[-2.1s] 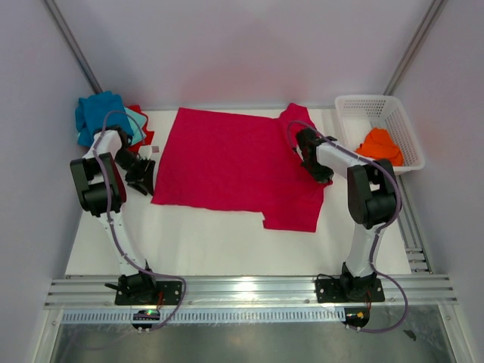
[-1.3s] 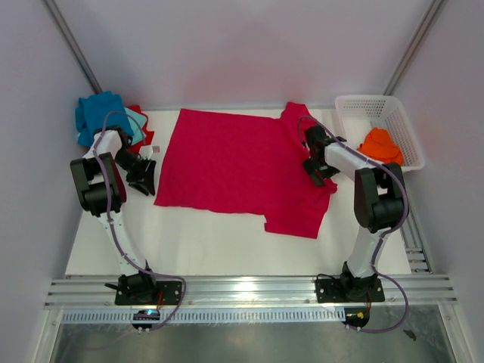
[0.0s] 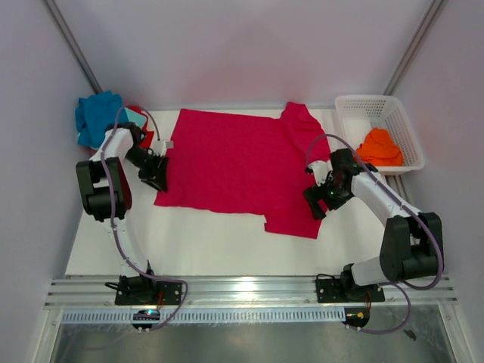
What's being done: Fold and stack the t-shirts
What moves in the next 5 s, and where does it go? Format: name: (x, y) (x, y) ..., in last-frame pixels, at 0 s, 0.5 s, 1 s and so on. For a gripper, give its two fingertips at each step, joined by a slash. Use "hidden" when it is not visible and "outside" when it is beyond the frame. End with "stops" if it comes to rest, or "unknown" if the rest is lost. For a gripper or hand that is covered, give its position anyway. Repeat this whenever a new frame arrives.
robot's left gripper: (162, 190)/(167, 191) (160, 189)/(165, 188) (154, 203)/(160, 202) (156, 199)/(162, 199) (159, 198)/(163, 198) (160, 202)/(164, 202) (162, 204)/(165, 203) (163, 204)/(166, 204) stops
robot's right gripper: (315, 218)/(333, 205) (321, 223)/(339, 208) (313, 233)/(327, 217) (309, 229)/(320, 215) (309, 225)/(319, 212) (317, 221)/(329, 207) (322, 229)/(334, 216) (318, 231)/(329, 220) (315, 230)/(325, 221) (312, 228)/(318, 222) (316, 228)/(316, 228)

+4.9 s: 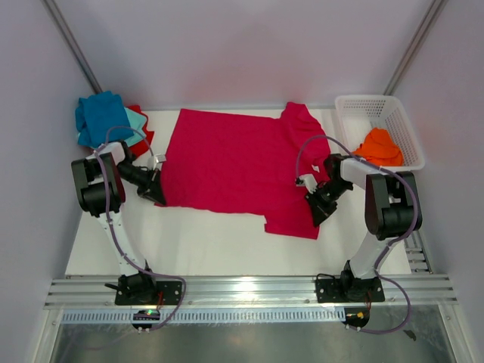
robot's left gripper: (166, 204)/(166, 204) (166, 212)/(166, 212) (162, 212)/(163, 212) (161, 219)/(163, 219) (158, 214)/(164, 213) (160, 212)/(165, 210) (164, 210)/(164, 210) (160, 204)/(160, 204) (159, 194)/(159, 194) (161, 193)/(161, 193) (155, 196)/(155, 196)
robot's right gripper: (314, 226)/(315, 225) (322, 228)/(322, 228) (326, 233)/(326, 232) (326, 234)/(326, 234) (326, 235)/(326, 235) (326, 235)/(326, 235) (326, 235)/(326, 235) (327, 232)/(327, 232) (322, 222)/(323, 222) (319, 211)/(319, 211) (325, 215)/(326, 215)

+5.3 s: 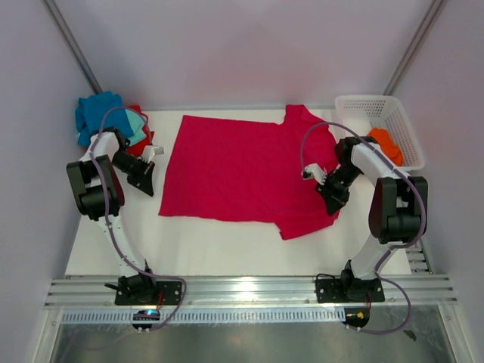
white plastic basket: (379, 134) (379, 134) (379, 134) (378, 132) (374, 130) (369, 129) stops
orange t-shirt: (379, 150) (379, 150) (379, 150) (377, 147) (372, 145) stops
robot's left gripper: (154, 195)/(154, 195) (152, 187)/(152, 187) (156, 188)/(160, 188) (156, 154)/(165, 153) (171, 147)/(182, 147) (170, 143)/(182, 144) (170, 145)/(182, 146) (170, 145)/(182, 147) (170, 145)/(182, 146) (170, 151)/(182, 152) (168, 155)/(180, 157)
robot's right gripper: (329, 215)/(329, 215) (339, 231)/(343, 212) (329, 208)/(340, 190) (321, 142)/(343, 132) (319, 135)/(340, 124) (314, 131)/(333, 118) (322, 133)/(341, 121) (326, 115)/(344, 104) (286, 125)/(301, 105) (283, 155)/(296, 139) (294, 142)/(310, 128)

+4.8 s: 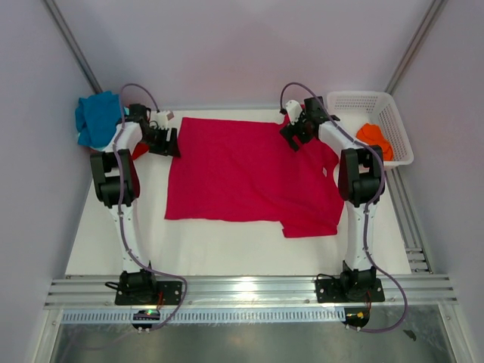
white plastic basket: (369, 129) (370, 130) (378, 131) stops
orange t-shirt: (368, 144) (370, 145) (377, 146) stops
robot's left gripper: (169, 155)/(181, 156) (169, 155)/(181, 157) (169, 155)/(181, 157) (170, 150)/(181, 152) (175, 139)/(188, 141) (179, 130)/(194, 131) (180, 126)/(194, 128) (179, 124)/(195, 126) (185, 122)/(199, 125) (178, 126)/(193, 130) (187, 129)/(187, 129)
robot's right gripper: (290, 146)/(305, 132) (299, 138)/(318, 126) (311, 129)/(333, 123) (310, 126)/(331, 121) (307, 130)/(328, 124) (307, 127)/(329, 121) (306, 131)/(327, 125) (306, 128)/(327, 120) (303, 126)/(323, 117) stops

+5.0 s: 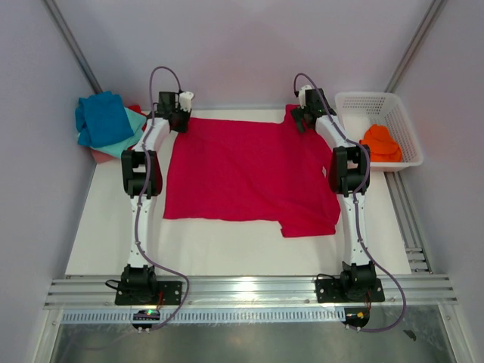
robot's left gripper: (188, 129)/(188, 129) (188, 130)/(188, 130) (187, 131)/(187, 131) (187, 137)/(187, 137) (187, 149)/(187, 149) (185, 147)/(185, 147) (183, 142)/(183, 142) (184, 142)/(184, 142) (187, 145)/(187, 145) stops
robot's right gripper: (304, 127)/(324, 117) (311, 126)/(311, 125) (304, 129)/(320, 119) (302, 128)/(317, 118) (305, 130)/(305, 130) (304, 131)/(304, 131) (308, 112)/(310, 111) (305, 129)/(317, 123) (306, 135)/(318, 128) (305, 139)/(316, 132) (306, 140)/(306, 140)

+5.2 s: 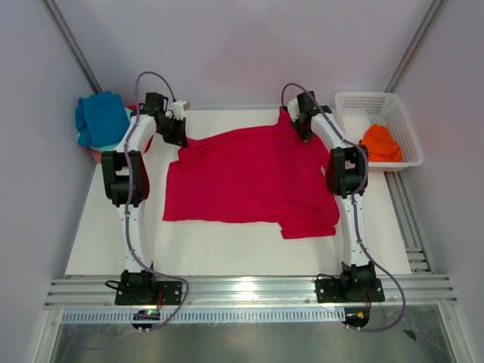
crimson t-shirt: (256, 177) (256, 172) (254, 148) (256, 124) (278, 169) (245, 261) (241, 240) (219, 246) (208, 249) stops
robot's left gripper: (188, 146)/(188, 146) (187, 134)/(187, 134) (176, 104)/(176, 104) (145, 80)/(145, 80) (110, 160)/(110, 160) (103, 215)/(103, 215) (124, 191)/(124, 191) (124, 188)/(124, 188) (132, 183)/(132, 183) (135, 178)/(135, 178) (137, 175)/(137, 175)
robot's right gripper: (306, 140)/(306, 140) (312, 121)/(312, 121) (327, 93)/(327, 93) (379, 64)/(379, 64) (466, 155)/(466, 155) (407, 181)/(407, 181) (387, 182)/(387, 182) (380, 185)/(384, 184) (314, 199)/(323, 186) (285, 194)/(288, 183) (255, 204)/(254, 193)

